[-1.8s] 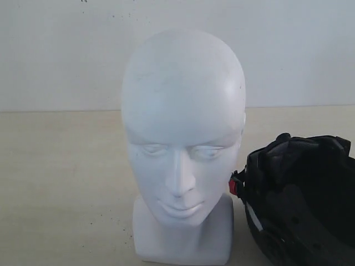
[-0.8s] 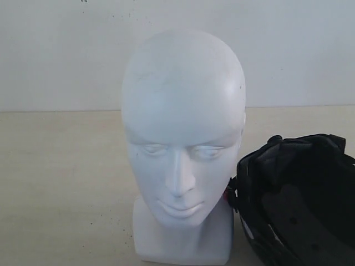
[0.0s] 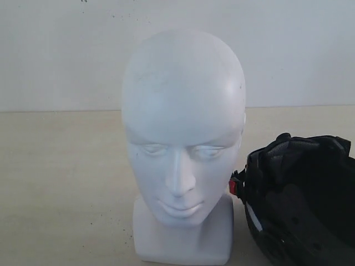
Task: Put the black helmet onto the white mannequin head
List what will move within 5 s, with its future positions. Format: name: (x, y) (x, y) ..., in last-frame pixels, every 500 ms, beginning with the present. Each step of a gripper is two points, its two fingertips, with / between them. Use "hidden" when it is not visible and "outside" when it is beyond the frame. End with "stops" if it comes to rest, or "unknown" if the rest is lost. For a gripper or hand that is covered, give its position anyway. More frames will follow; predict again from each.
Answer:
black helmet with tinted visor: (311, 204) (311, 204) (309, 204) (309, 204) (308, 204) (310, 204) (313, 204) (317, 206) (327, 209) (337, 208) (341, 199)
robot's right gripper: outside outside outside/(343, 258) outside/(299, 251) (258, 255)/(290, 226) outside/(279, 247) (255, 258)/(275, 245) (265, 253)/(282, 242) (284, 258)/(301, 248) (302, 252)/(319, 241) (297, 236)/(316, 227)

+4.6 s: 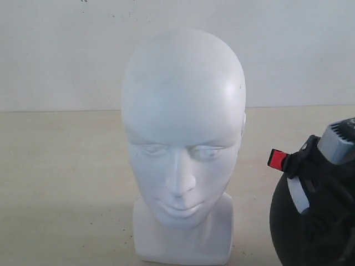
black helmet with tinted visor: (339, 207) (341, 197) (353, 169) (341, 122) (333, 89) (342, 44) (316, 6) hidden hidden (69, 13) (66, 17)
robot's right gripper: (305, 255)/(322, 244) (300, 220)/(319, 214) (328, 147)/(350, 148) (345, 70)/outside outside/(331, 12) outside outside stops

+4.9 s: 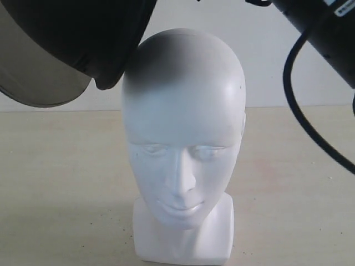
black helmet with tinted visor: (65, 19) (67, 7) (61, 3) (97, 0) (102, 0) (116, 2) (128, 5) (130, 7) (138, 14) (151, 24) (161, 33)

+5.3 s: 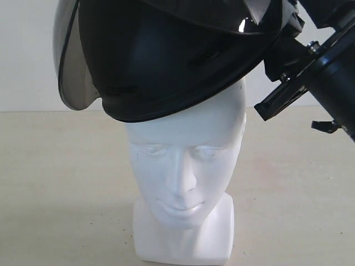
black helmet with tinted visor: (165, 38) (164, 44) (162, 49) (161, 64) (164, 78) (165, 82) (167, 81) (169, 80) stops
robot's right gripper: outside/(258, 4) outside/(254, 16) outside/(253, 24) (261, 14)/(246, 47) (271, 34)/(254, 65) (273, 54)/(258, 83) (271, 63)/(257, 91) (264, 133)/(264, 133) (269, 135)/(269, 135) (308, 115)/(308, 115) (282, 107)/(282, 107)

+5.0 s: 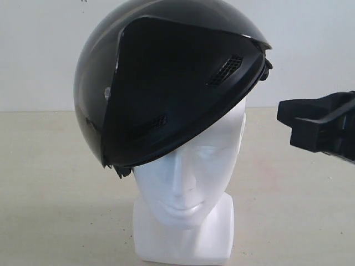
robot's left gripper: outside outside outside outside outside outside outside outside (19, 81)/(21, 80) (36, 77)/(37, 76) (37, 71)/(39, 70)
robot's right gripper: (282, 107)/(282, 107) outside outside outside outside outside (354, 34)/outside outside outside (244, 18)/(245, 18) (242, 33)/(242, 33)

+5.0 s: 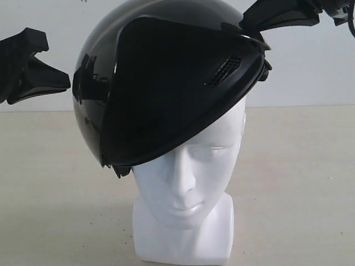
black helmet with tinted visor: (167, 77) (168, 66) (169, 57) (169, 57) (169, 57) (170, 59) (170, 64) (174, 76) (181, 95) (182, 100) (181, 101)
robot's left gripper: (37, 72)/(39, 71) (40, 63)/(41, 62) (43, 55)/(44, 53) (43, 50)/(45, 49) (61, 30)/(62, 29) (80, 23)/(81, 21) (96, 8)/(97, 6) (110, 1)/outside (130, 23)/(130, 20) (141, 33)/(141, 31) (138, 20)/(139, 18)
robot's right gripper: (242, 32)/(242, 32) (255, 48)/(255, 48) (262, 54)/(262, 54) (265, 25)/(265, 25) (244, 0)/(244, 0) (237, 18)/(237, 18) (241, 36)/(241, 36) (241, 44)/(242, 44) (244, 47)/(244, 48) (247, 50)/(247, 50) (263, 56)/(264, 56)

